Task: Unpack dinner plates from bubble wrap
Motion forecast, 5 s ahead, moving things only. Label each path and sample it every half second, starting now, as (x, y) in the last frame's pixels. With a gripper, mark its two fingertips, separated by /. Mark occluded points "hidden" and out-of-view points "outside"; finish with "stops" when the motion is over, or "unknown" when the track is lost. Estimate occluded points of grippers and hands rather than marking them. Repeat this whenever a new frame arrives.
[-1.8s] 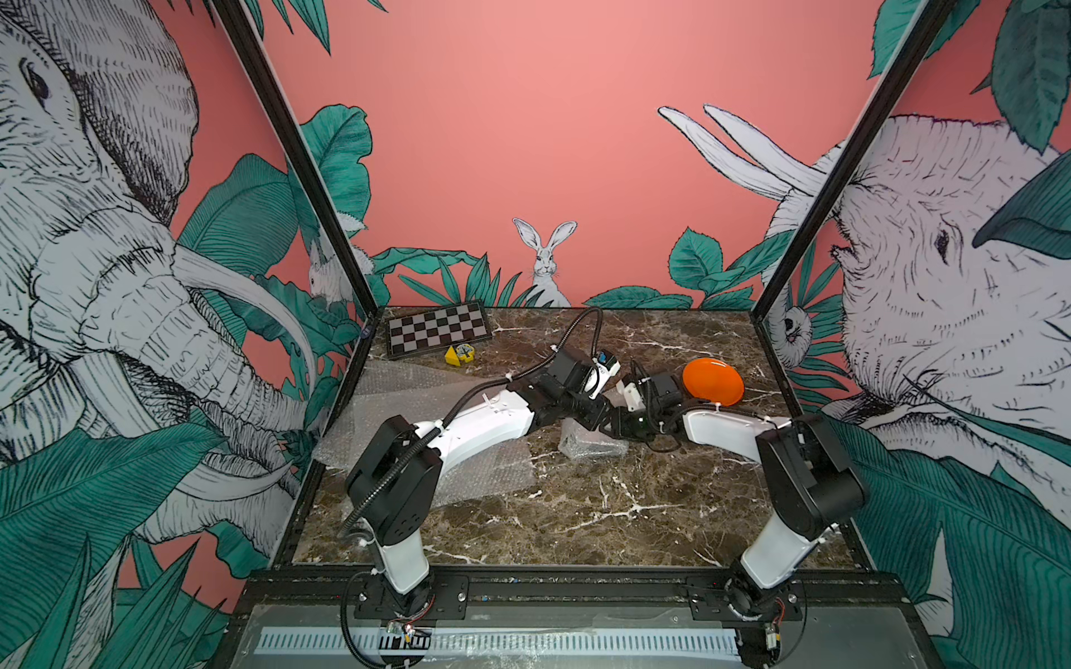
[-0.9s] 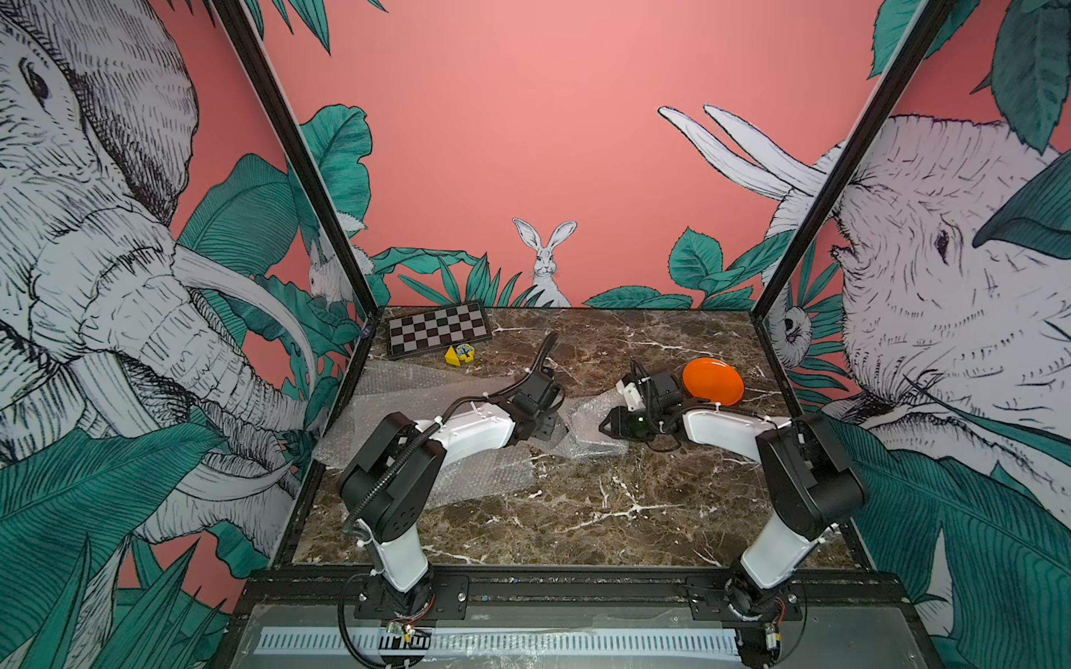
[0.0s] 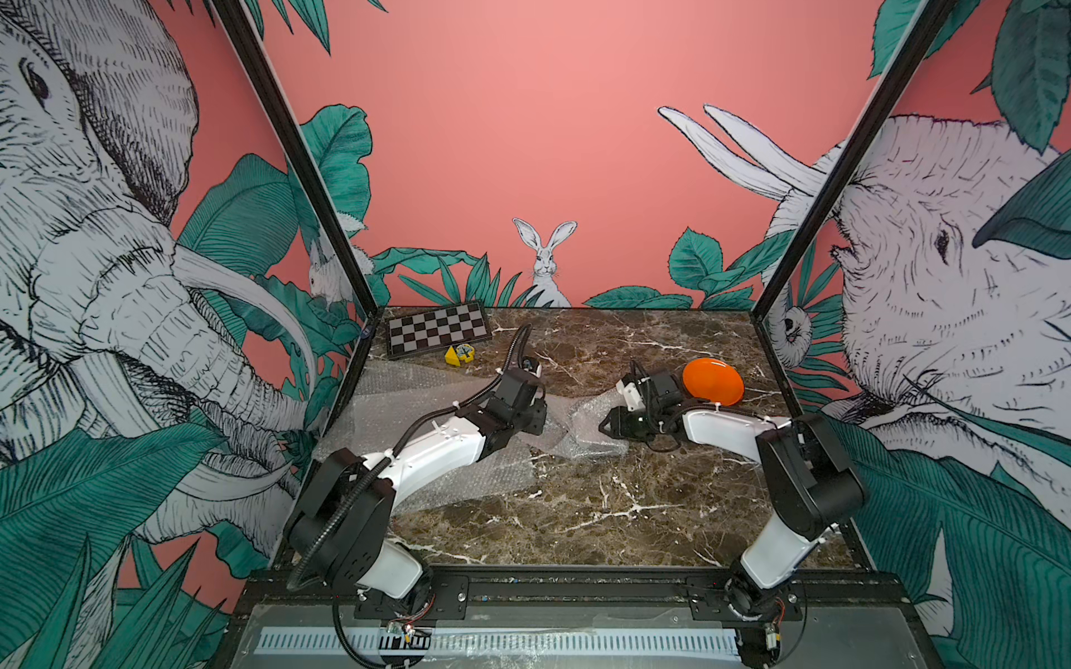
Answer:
left gripper: (534, 435)/(541, 428) (554, 428)/(562, 420) (557, 435)/(562, 428) (557, 440)/(562, 433) stops
right gripper: (599, 425)/(601, 432) (599, 425)/(601, 432) (597, 423)/(599, 430) (587, 406)/(591, 416) (579, 409)/(582, 417) (581, 413)/(585, 418) (592, 410)/(596, 415) (619, 414)/(622, 420) (646, 418)/(648, 424) (661, 428)/(663, 435) (669, 435)/(671, 442)

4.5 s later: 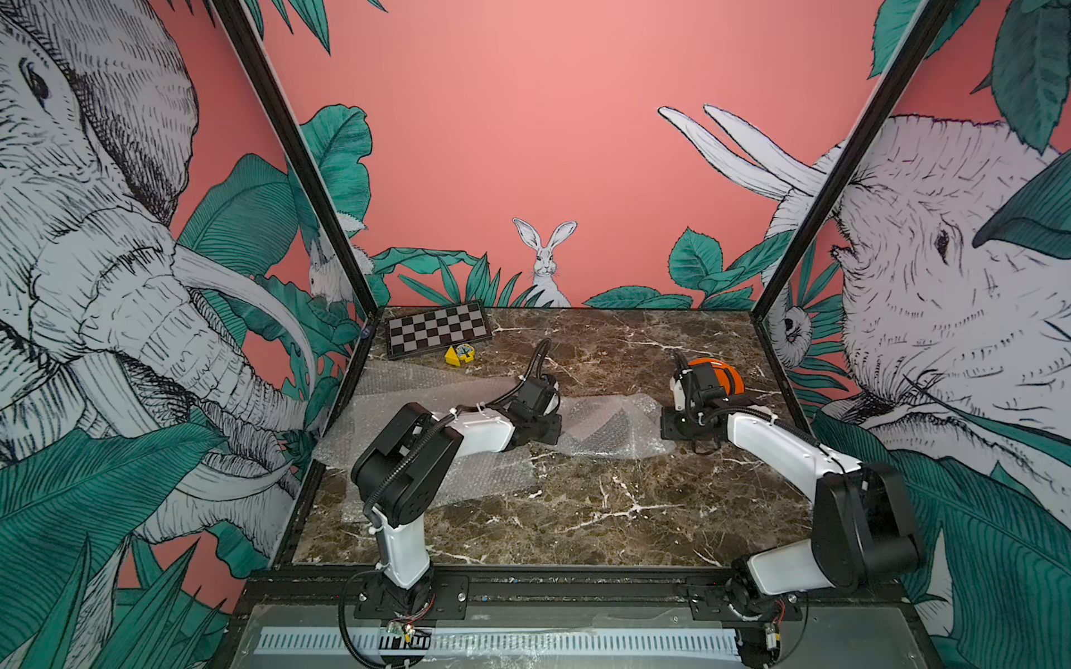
left gripper: (554, 445)/(559, 438) (552, 447)/(557, 440) (552, 447)/(557, 440) (552, 447)/(557, 440) (550, 451)/(555, 444) (547, 458)/(552, 451) (544, 463)/(551, 456) (544, 461)/(554, 450) (560, 466)/(574, 454) (575, 470)/(589, 459) (581, 472)/(596, 462)
right gripper: (661, 428)/(663, 435) (669, 435)/(671, 442) (678, 437)/(679, 443) (684, 435)/(688, 442) (674, 429)/(676, 436) (665, 432)/(668, 438) (661, 433)/(664, 439) (667, 429)/(669, 436) stops

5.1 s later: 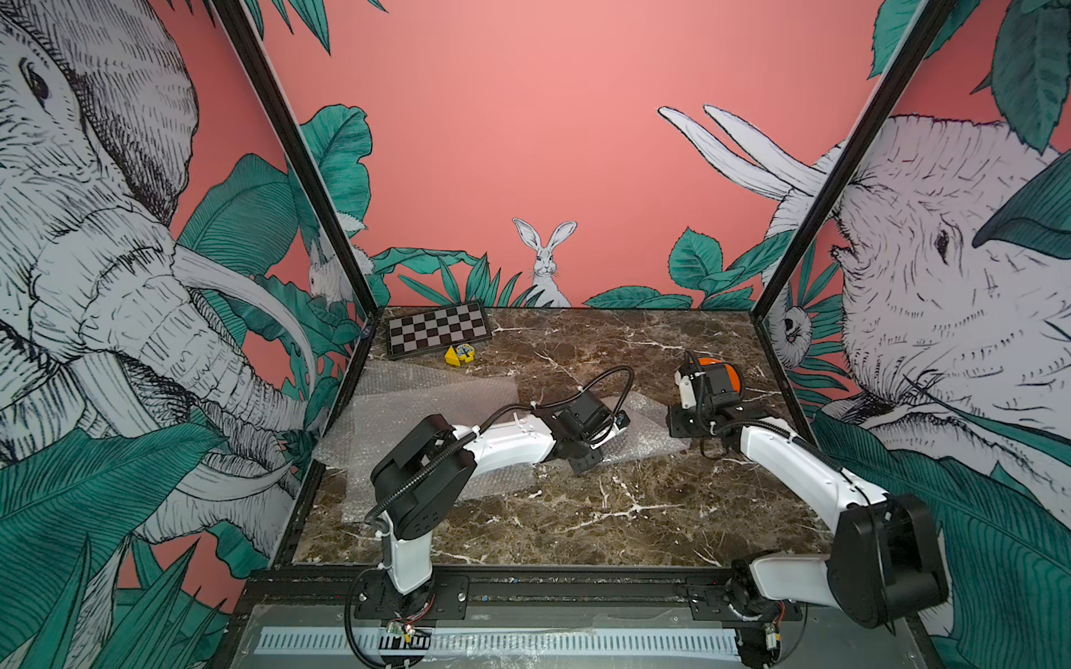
left gripper: (581, 472)/(596, 462) (580, 464)/(591, 456) (576, 447)/(583, 440) (576, 414)/(582, 407) (570, 395)/(577, 389) (563, 382)/(570, 376) (560, 376)/(566, 369) (563, 379)/(570, 372) (565, 388)/(571, 381) stops
right gripper: (669, 428)/(671, 435) (665, 426)/(669, 435) (660, 422)/(665, 435) (653, 421)/(660, 435) (650, 422)/(657, 436) (648, 423)/(656, 437) (648, 423)/(656, 437) (648, 423)/(656, 437) (648, 423)/(656, 437) (636, 412)/(643, 424) (618, 395)/(624, 405)

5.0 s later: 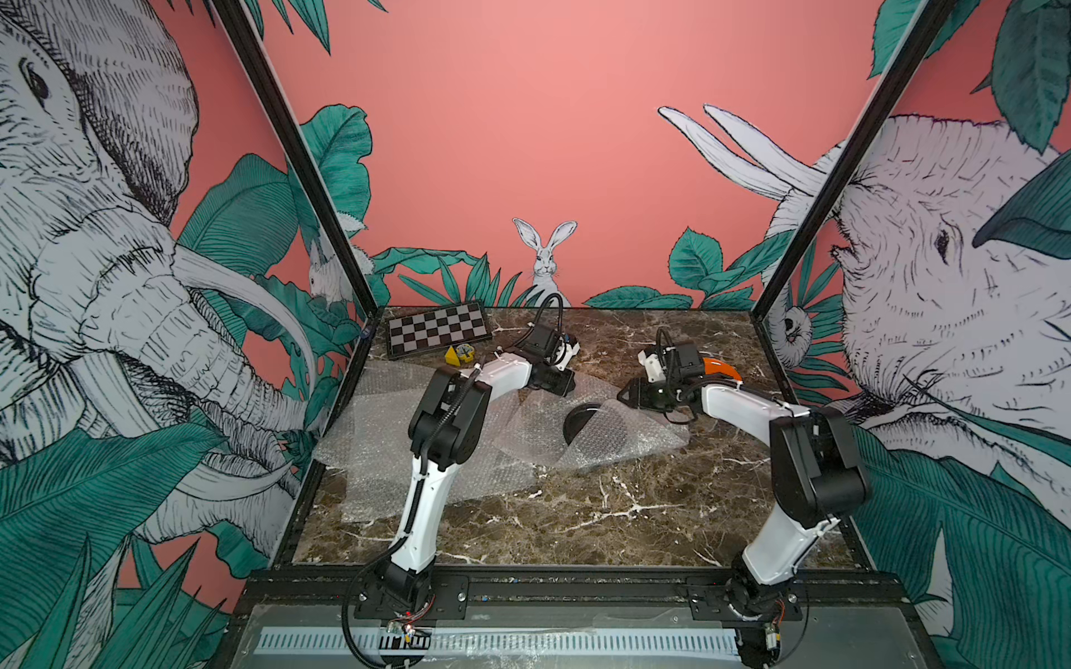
right gripper: (618, 395)/(624, 405) (607, 387)/(612, 397) (603, 395)/(609, 402) (608, 399)/(611, 404) (612, 403)/(615, 408) (616, 414)/(620, 419) (621, 434)/(624, 439) (625, 459)/(629, 464) (630, 478)/(633, 483) (640, 477)/(645, 485) (641, 473)/(649, 483)

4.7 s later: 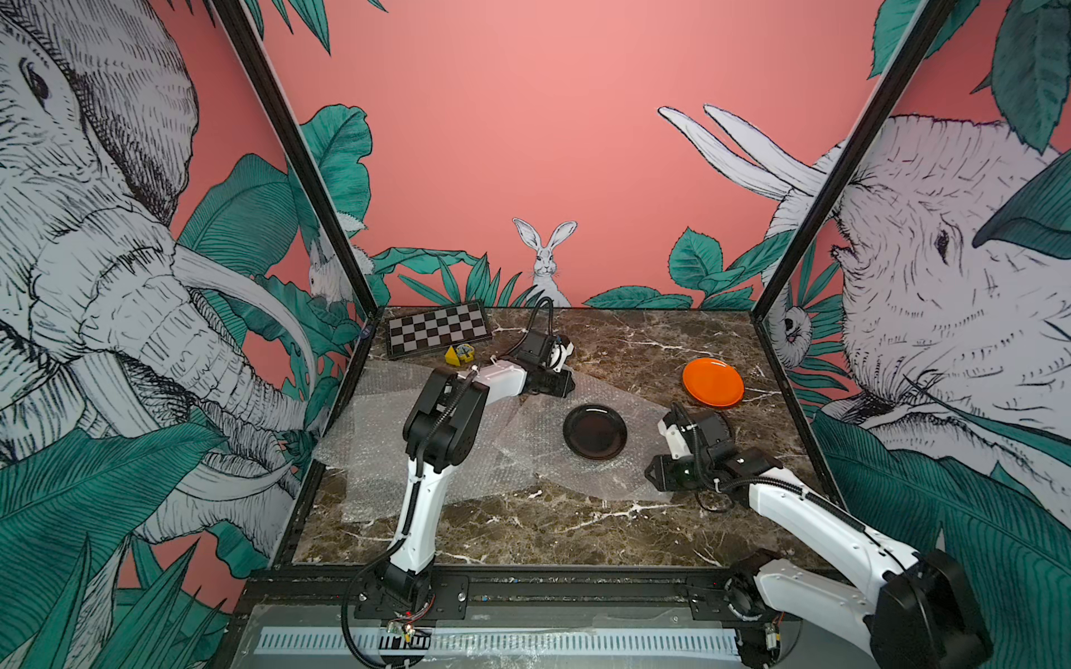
left gripper: (564, 395)/(571, 388) (564, 396)/(571, 389) (564, 397)/(570, 390) (562, 398)/(569, 391) (559, 401)/(567, 391) (556, 403)/(566, 391) (551, 423)/(562, 412) (554, 433)/(563, 421) stops
right gripper: (644, 473)/(651, 483) (640, 472)/(647, 483) (633, 475)/(641, 486) (621, 487)/(630, 497) (624, 472)/(633, 484) (627, 458)/(636, 472) (626, 432)/(633, 445) (624, 425)/(630, 436) stops

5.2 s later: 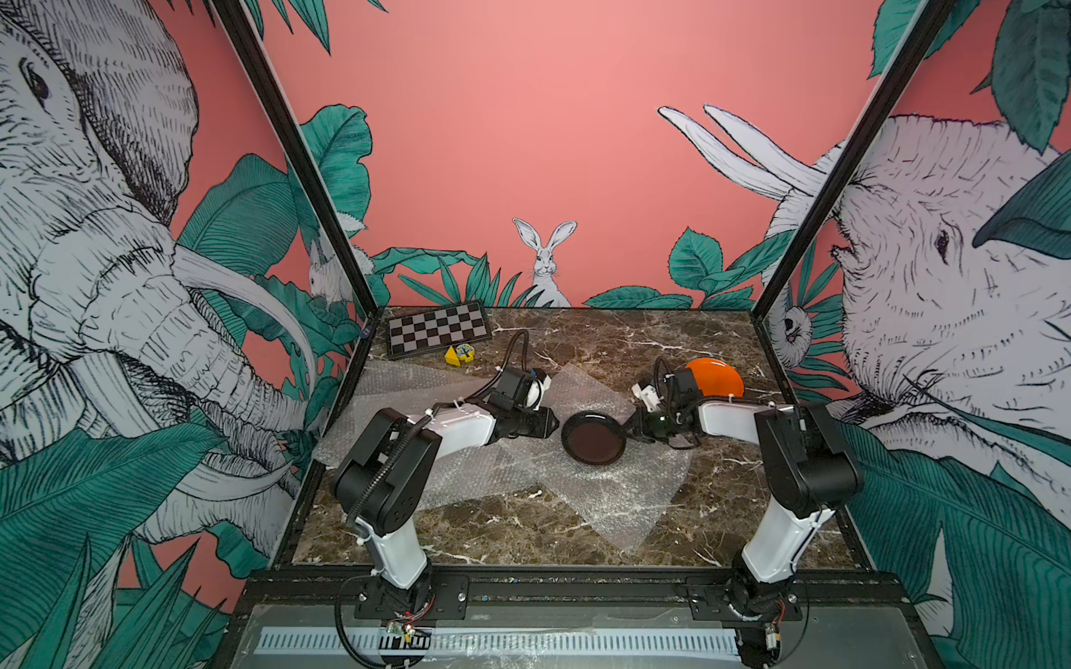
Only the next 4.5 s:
black plate: (594, 437) (597, 434) (612, 416) (651, 391) (687, 383) (707, 382) stops
right gripper: (623, 428)/(626, 433) (626, 426)/(629, 431) (640, 414)/(644, 419) (680, 399)/(682, 404) (716, 396)/(716, 403) (735, 397)/(735, 404) (739, 396)/(738, 403) stops

